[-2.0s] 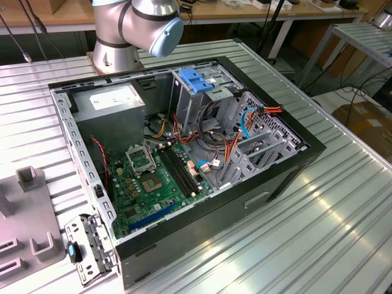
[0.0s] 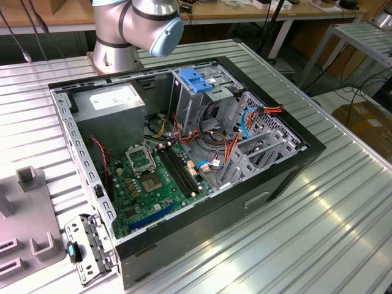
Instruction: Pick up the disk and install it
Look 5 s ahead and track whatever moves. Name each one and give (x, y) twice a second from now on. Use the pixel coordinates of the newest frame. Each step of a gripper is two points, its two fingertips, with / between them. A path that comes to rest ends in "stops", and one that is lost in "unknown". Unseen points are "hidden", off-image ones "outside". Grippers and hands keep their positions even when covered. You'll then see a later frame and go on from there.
hard disk in blue caddy: hidden hidden hidden hidden (10, 77) (15, 69) (19, 65) (24, 62) (27, 62) (31, 61) (35, 60)

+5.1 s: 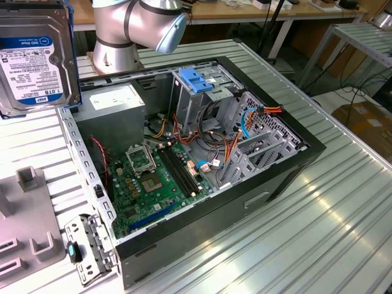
hard disk in blue caddy: (36, 60) (41, 59) (46, 59) (51, 59) (56, 58) (61, 58) (65, 57) (69, 57) (79, 56) (90, 55) (102, 54)
gripper: outside (0, 38)/(4, 51) (7, 38)/(11, 51) (15, 37)/(19, 50) (22, 37)/(26, 49) (30, 36)/(35, 49) (37, 36)/(42, 48) (41, 36)/(46, 48) (42, 36)/(46, 48) (50, 37)/(55, 49) (65, 36)/(71, 48)

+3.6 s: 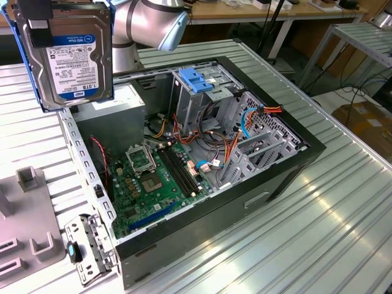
hard disk in blue caddy: (70, 57) (81, 56) (93, 55) (104, 54) (116, 53) (126, 52) (131, 52) (131, 52) (132, 53) (133, 54) (134, 56)
gripper: (41, 36)/(46, 48) (42, 37)/(47, 49) (52, 37)/(57, 49) (69, 36)/(74, 48) (88, 35)/(95, 46) (109, 34)/(116, 44) (110, 34)/(117, 44) (110, 34)/(117, 44) (111, 34)/(118, 45) stops

